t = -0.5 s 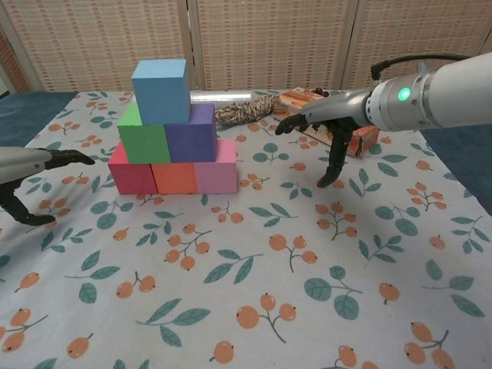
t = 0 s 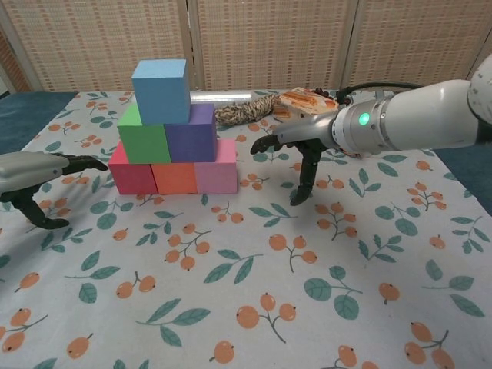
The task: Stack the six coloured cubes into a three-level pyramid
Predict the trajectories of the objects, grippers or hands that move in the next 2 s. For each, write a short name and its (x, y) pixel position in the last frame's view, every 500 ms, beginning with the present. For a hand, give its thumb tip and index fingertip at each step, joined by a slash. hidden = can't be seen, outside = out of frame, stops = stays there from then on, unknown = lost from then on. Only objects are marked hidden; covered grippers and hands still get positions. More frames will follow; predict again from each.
left robot hand: (68, 223)/(108, 168) (77, 224)/(111, 168) (80, 224)/(113, 169) (59, 214)/(95, 157) outside
right robot hand: (292, 204)/(251, 152) (281, 206)/(243, 154) (275, 208)/(239, 155) (297, 190)/(258, 137) (419, 117)/(368, 68)

